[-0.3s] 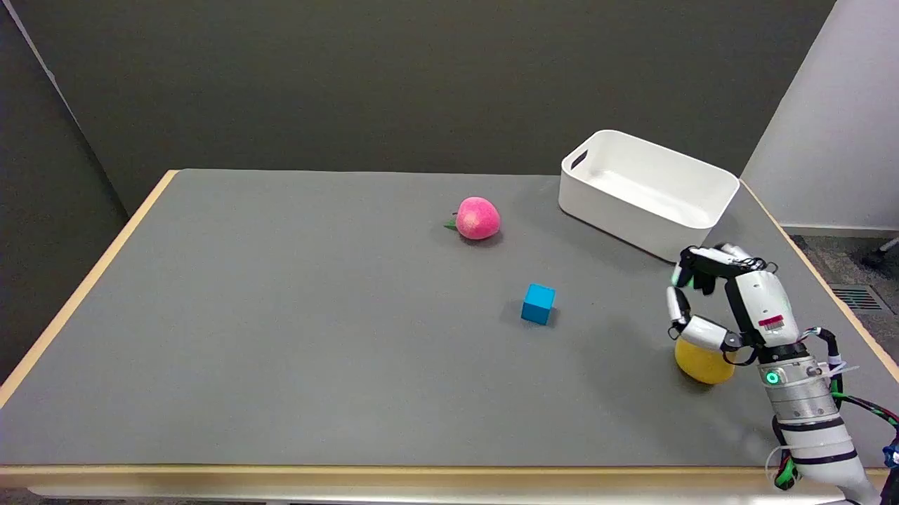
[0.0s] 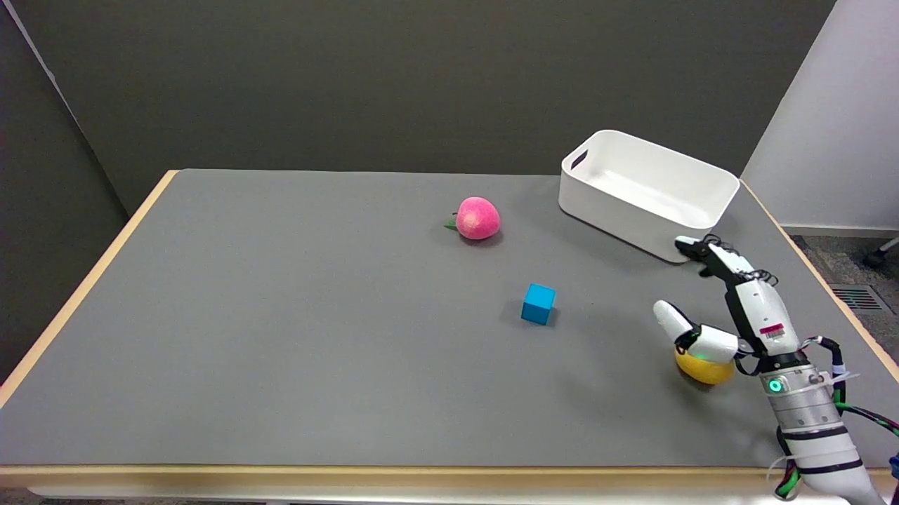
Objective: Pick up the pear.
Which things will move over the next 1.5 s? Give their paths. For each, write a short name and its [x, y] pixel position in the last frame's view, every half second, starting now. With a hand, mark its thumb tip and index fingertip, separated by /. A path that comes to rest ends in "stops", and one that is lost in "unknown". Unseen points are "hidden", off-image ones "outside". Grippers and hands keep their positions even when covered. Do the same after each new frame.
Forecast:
yellow pear: [705, 358] [720, 358] [731, 360] [752, 364]
white five-fingered robot hand: [659, 304]/[678, 241] [676, 335]/[696, 273] [691, 353]/[710, 291] [707, 348]/[714, 326]

